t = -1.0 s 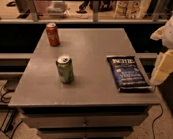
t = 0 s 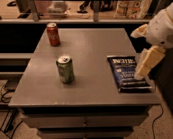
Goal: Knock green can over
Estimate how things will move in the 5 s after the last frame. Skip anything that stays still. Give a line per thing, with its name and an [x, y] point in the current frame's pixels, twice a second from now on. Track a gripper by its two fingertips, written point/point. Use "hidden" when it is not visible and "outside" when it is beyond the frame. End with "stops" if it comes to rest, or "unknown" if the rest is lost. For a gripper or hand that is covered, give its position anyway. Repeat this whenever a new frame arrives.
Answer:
green soda can: [65, 69] [65, 69] [65, 69] [65, 69] [65, 69] [66, 68] [67, 65] [68, 62] [73, 53] [71, 55] [69, 59]
robot gripper: [137, 78]/[132, 36] [113, 78]/[105, 37] [109, 78]/[100, 37] [93, 80]/[86, 41] [76, 81]/[72, 45] [65, 80]/[62, 48] [63, 74]/[61, 49] [62, 68]/[60, 50] [67, 60]/[64, 43] [66, 63]/[64, 46] [64, 68]/[62, 51]

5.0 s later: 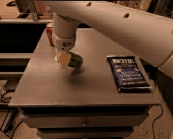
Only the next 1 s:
green soda can: [69, 59] [69, 63] [67, 67]
robot gripper: [64, 68]/[62, 51] [63, 72]/[62, 53] [63, 79]/[61, 50]

